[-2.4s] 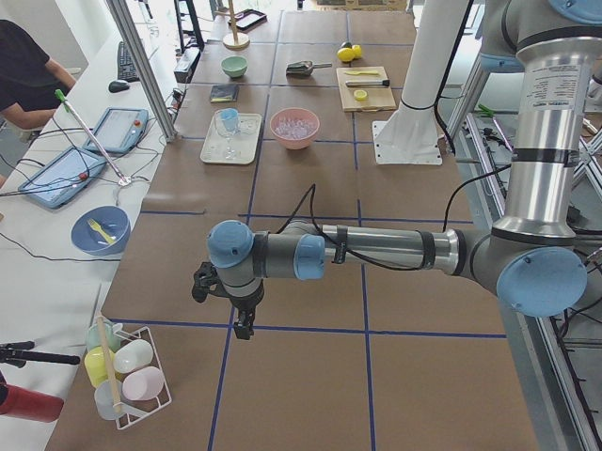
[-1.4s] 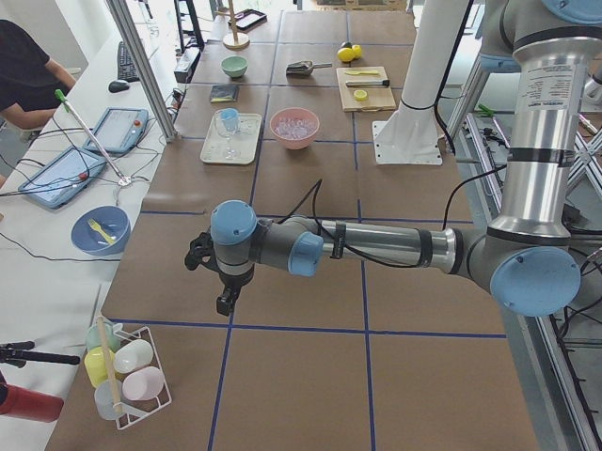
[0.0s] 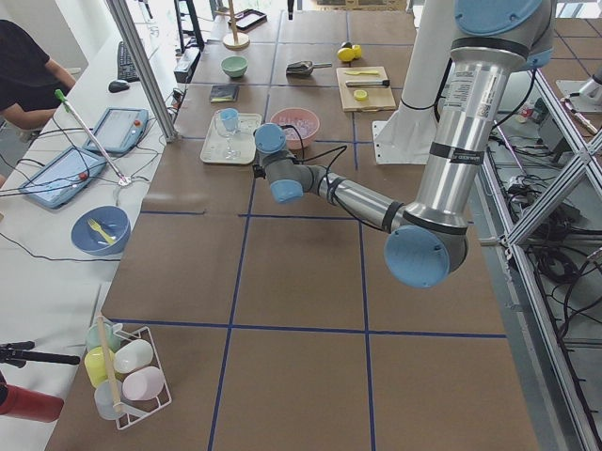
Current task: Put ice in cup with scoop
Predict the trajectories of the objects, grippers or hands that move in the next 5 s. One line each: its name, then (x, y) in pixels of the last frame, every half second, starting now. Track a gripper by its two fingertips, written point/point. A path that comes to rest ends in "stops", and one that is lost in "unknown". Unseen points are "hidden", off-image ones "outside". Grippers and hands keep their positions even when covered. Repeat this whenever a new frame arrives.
metal scoop: (304, 69) (304, 69) (304, 69) (304, 69) (304, 69) (304, 69) (304, 69) (304, 68) (304, 68) (294, 59) (278, 45)
robot's left gripper: (266, 176)/(291, 170) (291, 163)/(314, 158) stops
robot's right gripper: (292, 18)/(293, 12) (297, 28)/(299, 21) (312, 46)/(312, 37) (320, 62)/(320, 53) (323, 68)/(323, 59) (322, 70)/(322, 63) (320, 70)/(320, 64) (321, 71)/(321, 66) (321, 69)/(321, 67) (312, 57)/(312, 55) (292, 40)/(292, 38)

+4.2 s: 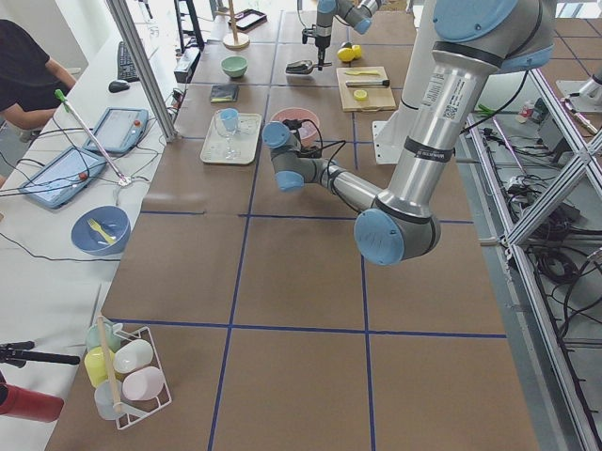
metal scoop: (304, 68) (288, 54) (273, 41) (262, 33) (267, 46) (273, 59) (279, 66) (285, 71) (289, 75) (291, 80) (292, 85)
robot's left gripper: (294, 164)/(316, 159) (295, 163)/(316, 158) (295, 162)/(317, 157) (295, 160)/(316, 155) (294, 159)/(316, 154) (294, 158)/(316, 153) (287, 158)/(308, 154) stops
robot's right gripper: (320, 68)/(320, 66) (305, 49)/(305, 47) (286, 38)/(287, 36) (279, 37)/(278, 34) (280, 46)/(277, 43) (287, 56)/(283, 54) (288, 53)/(284, 51) (295, 52)/(291, 51) (298, 57)/(293, 55) (299, 58)/(294, 57) (298, 63)/(293, 63)

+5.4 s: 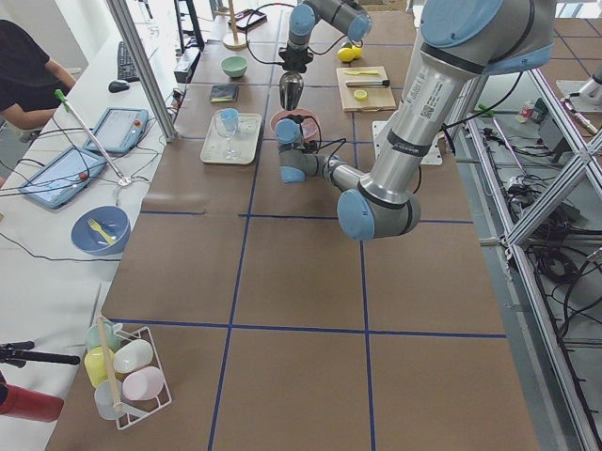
metal scoop: (292, 89) (293, 93) (295, 97) (297, 101) (298, 104) (298, 109) (298, 112) (299, 115) (298, 118) (295, 118) (293, 118)
robot's right gripper: (298, 64)/(293, 64) (297, 66)/(293, 65) (299, 69)/(294, 68) (301, 68)/(296, 68) (301, 68)/(296, 68) (301, 72)/(297, 73) (302, 78)/(297, 78) (302, 83)/(298, 83) (300, 89)/(296, 89) (296, 94)/(292, 94) (294, 99)/(289, 99)

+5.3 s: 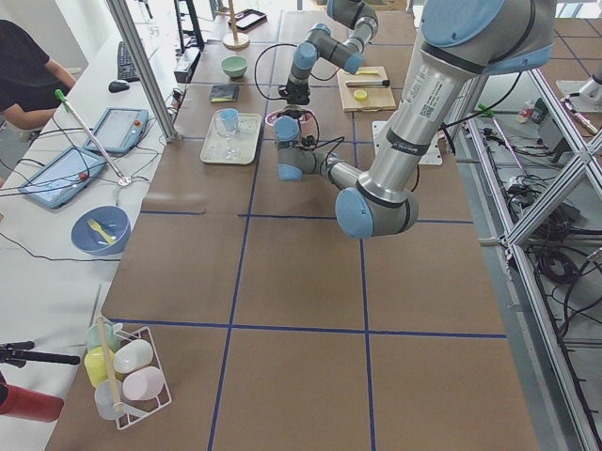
metal scoop: (293, 118) (291, 116) (291, 114) (291, 110) (291, 108) (287, 102) (284, 95) (280, 88) (277, 81) (268, 75) (256, 70)
robot's left gripper: (287, 148)/(308, 145) (286, 147)/(307, 145) (285, 147)/(306, 144) (285, 147)/(306, 144) (285, 146)/(306, 143) (285, 146)/(306, 143) (282, 147)/(304, 144) (276, 151)/(297, 147) (268, 154)/(290, 149) (254, 161)/(276, 155) (235, 180)/(258, 171)
robot's right gripper: (294, 101)/(289, 101) (293, 103)/(289, 103) (293, 100)/(288, 100) (294, 99)/(289, 98) (294, 98)/(290, 98) (291, 94)/(287, 94) (288, 88)/(284, 88) (285, 81)/(280, 81) (284, 77)/(280, 77) (278, 67)/(273, 66) (266, 55)/(262, 54)

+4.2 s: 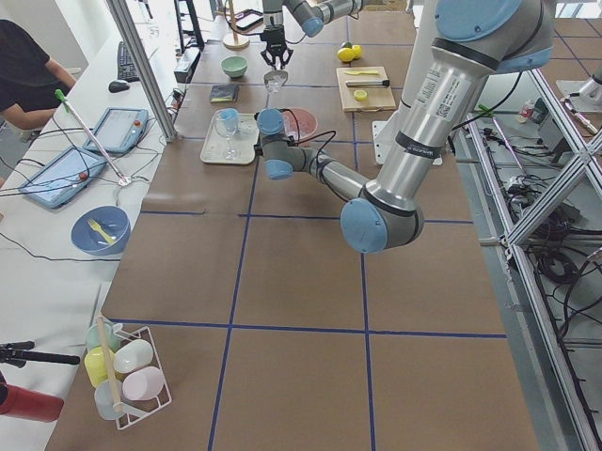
metal scoop: (276, 79) (264, 73) (252, 68) (240, 62) (240, 71) (240, 78) (241, 83) (242, 87) stops
robot's left gripper: (265, 155)/(287, 150) (246, 169)/(269, 162) (229, 184)/(253, 175) (212, 201)/(236, 189) (201, 219)/(225, 202) (198, 227)/(221, 209) (199, 230)/(222, 211) stops
robot's right gripper: (283, 74)/(278, 74) (274, 62)/(269, 62) (262, 53)/(258, 52) (256, 55)/(252, 54) (257, 66)/(254, 64) (260, 73)/(257, 71) stops

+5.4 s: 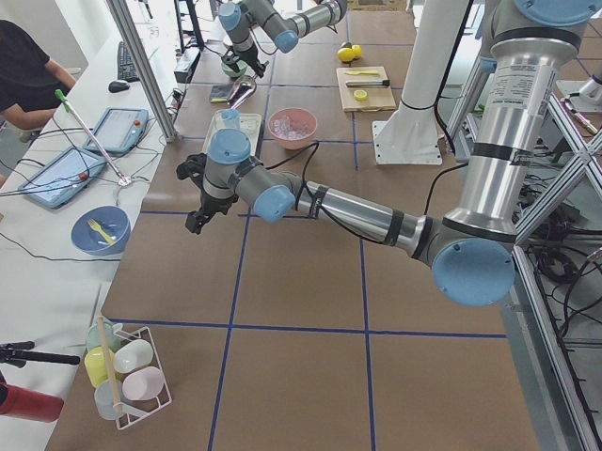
metal scoop: (244, 90) (240, 85) (243, 66) (247, 45) (255, 36) (271, 45) (287, 55) (299, 62) (301, 65) (304, 68) (306, 70)
robot's left gripper: (197, 231)/(222, 213) (199, 237)/(223, 218) (208, 267)/(228, 243) (226, 302)/(241, 272) (243, 316)/(254, 283) (245, 317)/(255, 284) (244, 315)/(253, 282) (240, 311)/(250, 278) stops
robot's right gripper: (263, 75)/(260, 72) (261, 71)/(258, 69) (250, 55)/(248, 52) (256, 32)/(255, 29) (282, 27)/(281, 25) (302, 30)/(301, 28) (310, 51)/(310, 49) (317, 66)/(318, 64) (321, 70)/(321, 67) (323, 70)/(323, 67) (325, 70)/(324, 61)

